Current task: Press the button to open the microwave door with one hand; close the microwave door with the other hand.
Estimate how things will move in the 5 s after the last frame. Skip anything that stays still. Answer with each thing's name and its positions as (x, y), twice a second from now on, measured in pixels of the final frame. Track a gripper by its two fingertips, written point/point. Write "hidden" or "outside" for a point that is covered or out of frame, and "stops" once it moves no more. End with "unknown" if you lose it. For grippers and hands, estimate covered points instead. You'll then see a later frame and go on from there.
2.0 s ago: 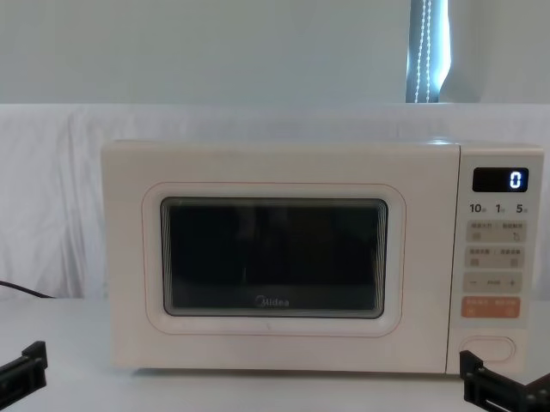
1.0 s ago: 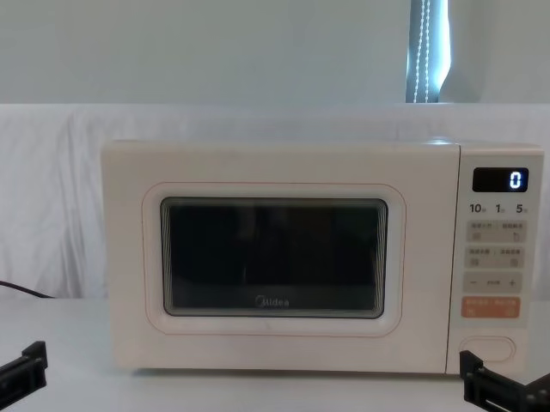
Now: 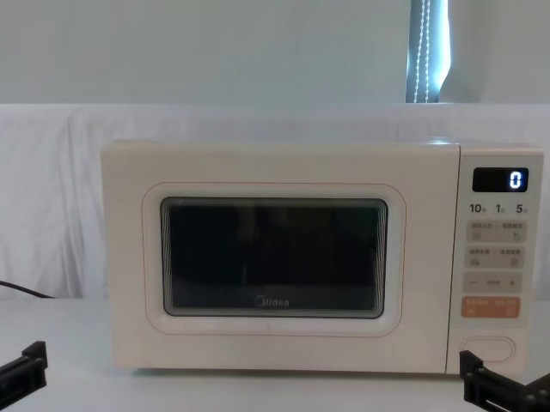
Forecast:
right gripper: (462, 363)/(467, 360) (469, 352)/(474, 349) (475, 342)/(480, 338) (491, 339)/(496, 336) (508, 354)/(513, 352) (501, 354)/(508, 352) (495, 353)/(503, 351) (482, 351)/(491, 349) (480, 350)/(488, 348) (487, 351)/(494, 349) (486, 348)/(492, 347)

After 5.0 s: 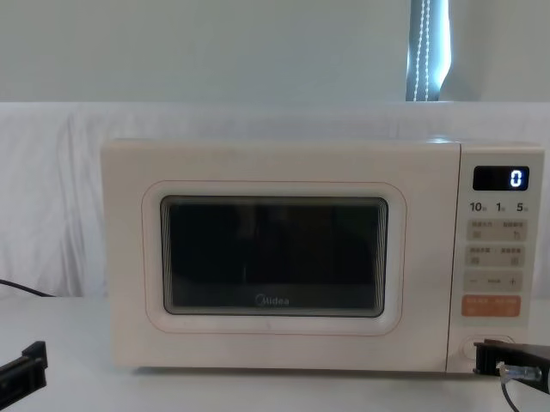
cream microwave door with window: (280, 257) (280, 257) (280, 257) (280, 257) (280, 257) (280, 257) (280, 257) (279, 257) (279, 257) (272, 268) (264, 282)

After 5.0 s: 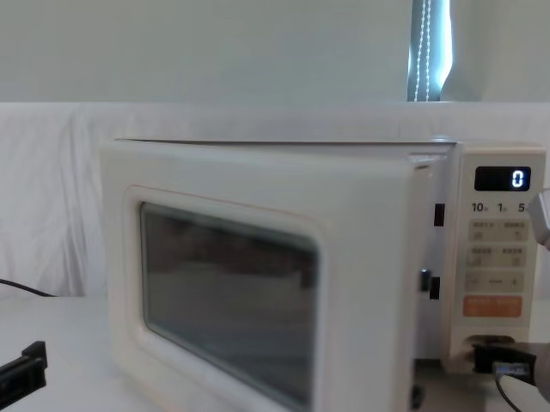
cream microwave door with window: (264, 282) (184, 286) (154, 286) stops
right gripper: (486, 350)/(493, 348) (486, 353)/(493, 352) (480, 348)/(489, 346) (483, 352)/(492, 349) (500, 365)/(509, 362) (511, 363)/(520, 360) (522, 361)/(531, 358) (537, 358)/(542, 355) (548, 354)/(548, 353) outside outside

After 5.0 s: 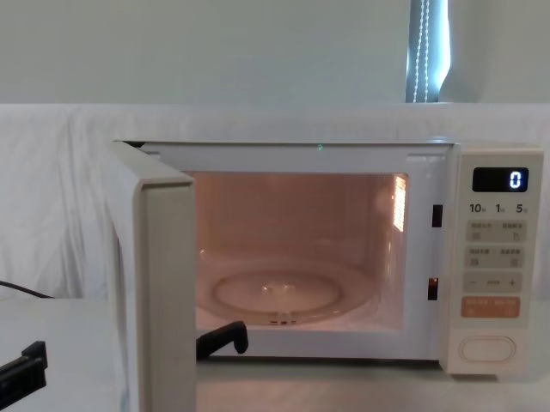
cream microwave door with window: (154, 286) (154, 286) (154, 286) (154, 286) (154, 286) (155, 286) (157, 286) (215, 285) (258, 282) (281, 277) (288, 272)
left gripper: (40, 350)/(43, 354) (40, 350)/(44, 354) (47, 326)/(51, 330) (3, 286)/(8, 289) (6, 229)/(10, 232) (52, 210)/(57, 212) (97, 209)/(103, 211) (166, 195)/(172, 197) (221, 189)/(228, 192) (246, 179)/(253, 181) (267, 170)/(274, 173)

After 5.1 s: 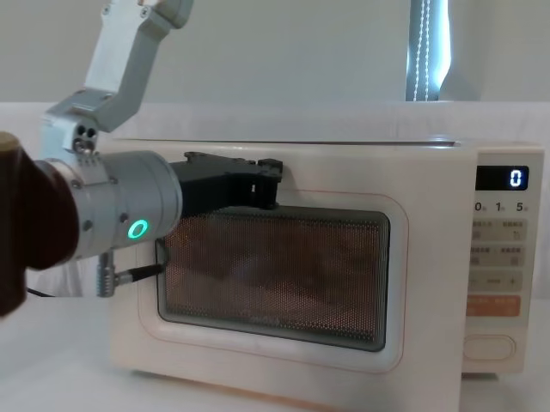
cream microwave door with window: (289, 271) (286, 265) (284, 259) (282, 257) stops
left gripper: (271, 169)/(278, 172) (272, 166)/(279, 168) (272, 163)/(280, 166) (273, 163)/(281, 166) (273, 163)/(281, 166) (268, 159)/(275, 161) (260, 153)/(267, 156) (227, 168)/(233, 171) (156, 214)/(160, 218) (84, 260)/(88, 264) (51, 286)/(54, 290)

